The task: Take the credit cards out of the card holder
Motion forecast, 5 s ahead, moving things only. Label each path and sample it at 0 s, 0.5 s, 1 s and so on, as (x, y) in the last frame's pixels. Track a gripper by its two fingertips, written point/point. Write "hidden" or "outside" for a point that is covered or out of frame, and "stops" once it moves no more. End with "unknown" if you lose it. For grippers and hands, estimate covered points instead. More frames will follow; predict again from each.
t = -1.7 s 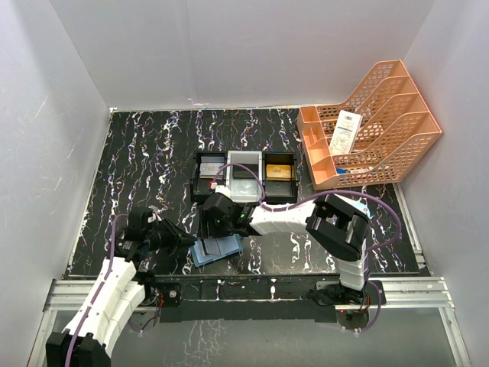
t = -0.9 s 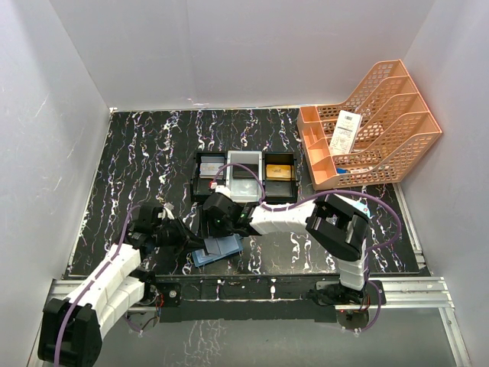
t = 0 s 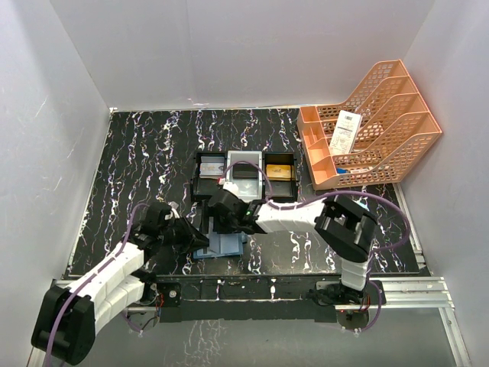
grey card with black stripe: (217, 242) (220, 242) (223, 241) stops
robot's left gripper: (210, 243)/(211, 241) (222, 241)/(225, 238) (215, 239)/(221, 234) (217, 241)/(223, 237) (216, 239)/(221, 237) (220, 240)/(222, 239) (221, 240)/(221, 240) (220, 239)/(220, 239) (220, 239)/(220, 239) (221, 242)/(223, 241) (218, 242)/(222, 239)
robot's right gripper: (201, 231)/(220, 230) (219, 224)/(237, 226) (223, 230)/(229, 231) (229, 238)/(235, 239) stops

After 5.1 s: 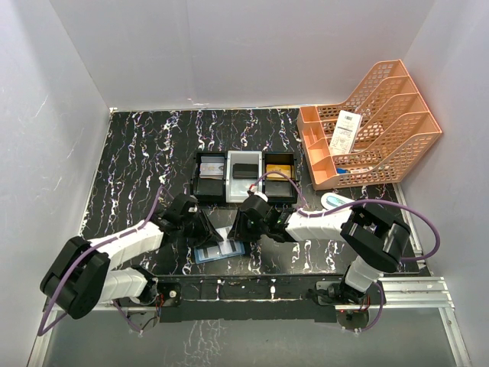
grey card with black stripe: (226, 241) (225, 241) (225, 241) (223, 242) (220, 244) (220, 244) (217, 244) (211, 241) (210, 223) (219, 211) (226, 212)
robot's left gripper: (218, 242)/(222, 239) (221, 241)/(223, 239) (221, 242)/(222, 241) (221, 243)/(221, 243) (217, 246)/(217, 246) (217, 245)/(217, 245) (219, 245)/(219, 245) (211, 244)/(211, 244) (207, 219)/(207, 219) (218, 212)/(218, 212) (223, 213)/(223, 213)
robot's right gripper: (229, 237)/(234, 238) (228, 238)/(233, 239) (228, 238)/(233, 239) (228, 238)/(233, 239) (229, 238)/(234, 238) (215, 236)/(222, 235) (220, 240)/(226, 241) (225, 230)/(234, 231) (229, 206)/(243, 207) (234, 204)/(245, 201) (228, 213)/(229, 212)

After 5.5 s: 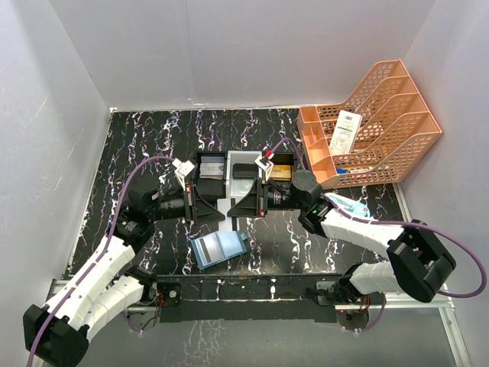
grey card with black stripe: (228, 215) (227, 215) (227, 214) (230, 204) (232, 194) hidden hidden hidden hidden hidden hidden
robot's left gripper: (223, 216)/(223, 216) (223, 218)/(223, 218) (218, 215)/(225, 217) (179, 207)/(201, 202) (151, 203)/(176, 194) (145, 201)/(170, 192) (138, 201)/(164, 190) stops
robot's right gripper: (228, 213)/(228, 213) (228, 216)/(228, 216) (228, 215)/(228, 215) (234, 204)/(234, 204) (226, 191)/(226, 191) (219, 181)/(219, 181) (207, 171)/(207, 171) (211, 163)/(211, 163) (212, 164)/(212, 164) (215, 164)/(216, 162) (213, 167)/(216, 162)

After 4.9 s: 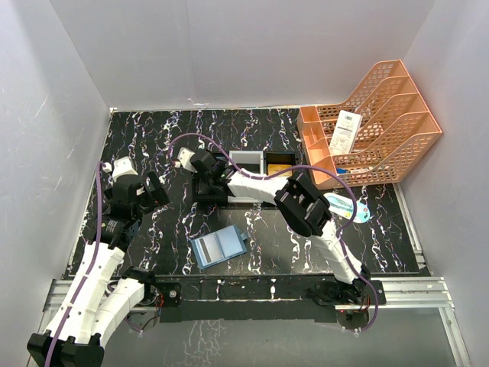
robot's left gripper: (136, 202)/(161, 191) (136, 202)/(161, 191) (136, 202)/(162, 191) (138, 202)/(164, 192) (147, 201)/(172, 192) (172, 206)/(194, 198) (185, 230)/(202, 217) (193, 242)/(209, 231) (202, 249)/(212, 243) (205, 252)/(210, 249) (204, 251)/(208, 249)
robot's right gripper: (214, 166)/(216, 162) (213, 170)/(217, 161) (208, 164)/(217, 152) (214, 176)/(232, 162) (227, 215)/(241, 214) (213, 236)/(221, 235) (214, 249)/(220, 249) (217, 245)/(223, 245) (218, 246)/(223, 247) (220, 248)/(223, 248) (222, 250)/(223, 251)

